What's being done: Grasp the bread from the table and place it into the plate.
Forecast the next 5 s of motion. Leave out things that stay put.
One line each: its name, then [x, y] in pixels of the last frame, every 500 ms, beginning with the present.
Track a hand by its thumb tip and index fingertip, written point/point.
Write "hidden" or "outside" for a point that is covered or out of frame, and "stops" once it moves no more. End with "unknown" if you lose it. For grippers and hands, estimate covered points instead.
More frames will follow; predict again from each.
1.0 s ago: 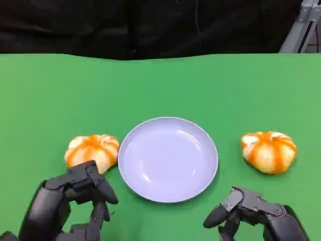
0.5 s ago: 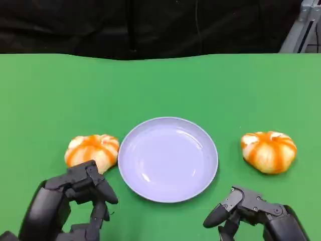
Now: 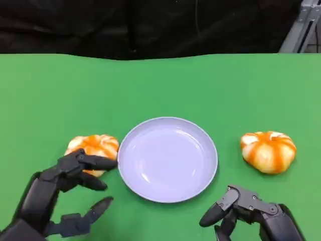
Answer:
orange striped bread: [92, 154] [92, 154] [92, 154] [92, 154] [91, 115] [134, 118] [164, 139] [164, 128] [162, 124] [157, 155] [174, 149]
left robot hand: [111, 198]/[116, 164] [105, 187]/[109, 156] [99, 176]/[102, 149] [93, 165]/[95, 142] [91, 134]/[94, 104] [129, 140]/[137, 104] [155, 156]/[168, 128] [153, 156]/[167, 119] [147, 154]/[166, 114] [146, 161]/[158, 151] [147, 159]/[157, 149]

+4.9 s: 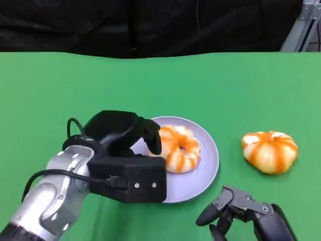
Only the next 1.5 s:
left robot hand: [146, 160]/[157, 153] [147, 157]/[153, 137] [129, 182]/[134, 162] [111, 207]/[114, 187]
right robot hand: [211, 225]/[197, 223] [209, 225]/[196, 223] [214, 226]/[201, 224] [220, 226]/[207, 224]

